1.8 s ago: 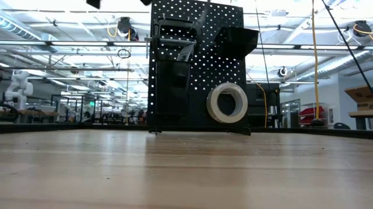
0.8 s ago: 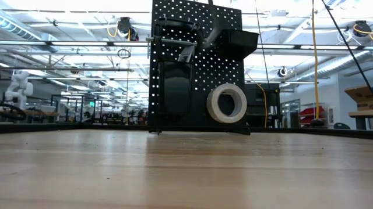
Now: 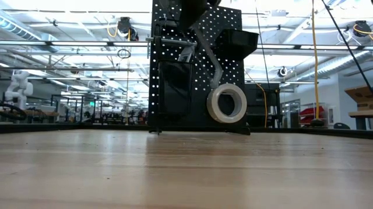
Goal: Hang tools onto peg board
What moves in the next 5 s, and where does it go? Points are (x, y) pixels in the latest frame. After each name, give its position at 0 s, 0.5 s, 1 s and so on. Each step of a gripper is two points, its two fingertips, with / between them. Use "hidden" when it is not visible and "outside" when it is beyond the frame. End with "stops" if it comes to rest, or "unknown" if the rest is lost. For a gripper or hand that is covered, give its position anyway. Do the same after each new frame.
grey hacksaw with black handle: (190, 36) (191, 39) (189, 44) (192, 47) (194, 50) (197, 52) (173, 45) (166, 16) hidden (171, 6) (171, 17)
robot's left gripper: outside outside (152, 10)/outside (158, 22)/(162, 2) (159, 25)/(162, 10) (157, 26)/(158, 20) (146, 33)/(148, 27) outside outside (145, 7)/(145, 4) (146, 18)/(146, 15)
robot's right gripper: (180, 30)/(181, 30) (187, 42)/(188, 42) (190, 53)/(191, 52) (184, 51)/(184, 51) (188, 57)/(189, 57) (189, 59)/(190, 59) (219, 24)/(215, 30) (254, 18)/(252, 24) (263, 18)/(261, 26) stops

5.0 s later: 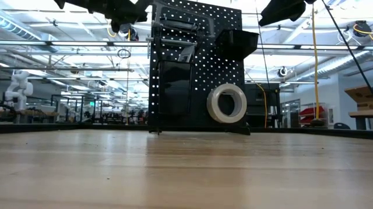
grey hacksaw with black handle: (171, 17) (172, 27) (172, 30) (173, 31) (171, 33) (162, 42) (153, 50) (146, 57) (146, 57) (146, 57) (146, 52)
robot's left gripper: (146, 18)/(146, 15) (149, 27)/(149, 24) (148, 29)/(148, 27) (147, 34)/(148, 27) (147, 35)/(148, 29) (147, 33)/(148, 27) (147, 32)/(147, 31) (137, 30)/(137, 28) (117, 71)/(118, 66) (118, 78)/(117, 74) (128, 82)/(127, 78)

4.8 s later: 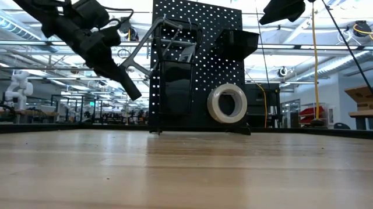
grey hacksaw with black handle: (146, 57) (146, 45) (146, 33) (140, 10) (150, 5) (167, 6) (170, 12) (170, 19) (170, 25) stops
robot's left gripper: (124, 82)/(123, 79) (127, 82)/(126, 80) (126, 72)/(125, 70) (122, 33)/(121, 31) (125, 16)/(124, 13) (143, 17)/(142, 13) (140, 24)/(140, 21) (138, 30)/(138, 27) (139, 33)/(139, 30) stops
robot's right gripper: (264, 13)/(260, 23) (264, 13)/(260, 23) (264, 13)/(260, 23) (264, 13)/(260, 23) (260, 7)/(256, 17) (261, 8)/(257, 18) (261, 8)/(257, 18) (261, 8)/(257, 18) (261, 8)/(257, 18) outside/(249, 7) outside

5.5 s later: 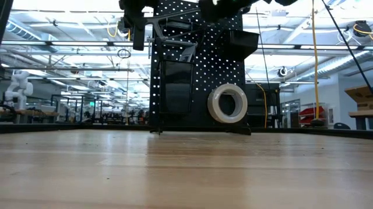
robot's right gripper: (203, 17)/(212, 15) (201, 20)/(207, 19) (204, 22)/(206, 22) (208, 24)/(210, 24) (210, 24)/(212, 24) (210, 24)/(212, 24) (205, 24)/(214, 24) outside outside outside outside

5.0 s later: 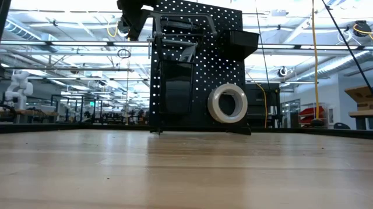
grey hacksaw with black handle: (172, 25) (172, 28) (172, 33) stops
robot's right gripper: outside outside outside outside outside outside outside (206, 26)/(213, 21) (208, 29)/(213, 25) (209, 28)/(212, 26) (207, 35)/(211, 32)

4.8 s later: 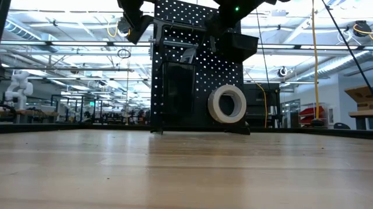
grey hacksaw with black handle: (171, 34) (171, 35) (171, 35) (171, 35) (170, 35) (161, 45) (157, 48) stops
robot's left gripper: (138, 35)/(137, 31) (138, 34)/(137, 31) (138, 34)/(137, 31) (134, 25)/(134, 21) (130, 19)/(130, 15) (121, 37)/(120, 33) (119, 25)/(118, 20) (116, 23)/(115, 15) (120, 50)/(120, 43) (120, 79)/(122, 74) (123, 82)/(125, 78)
robot's right gripper: (208, 35)/(211, 32) (208, 35)/(211, 32) (208, 35)/(212, 32) (208, 35)/(212, 32) (208, 35)/(212, 32) (210, 35)/(213, 32) (209, 29)/(213, 27) outside outside (247, 3)/(248, 4) outside

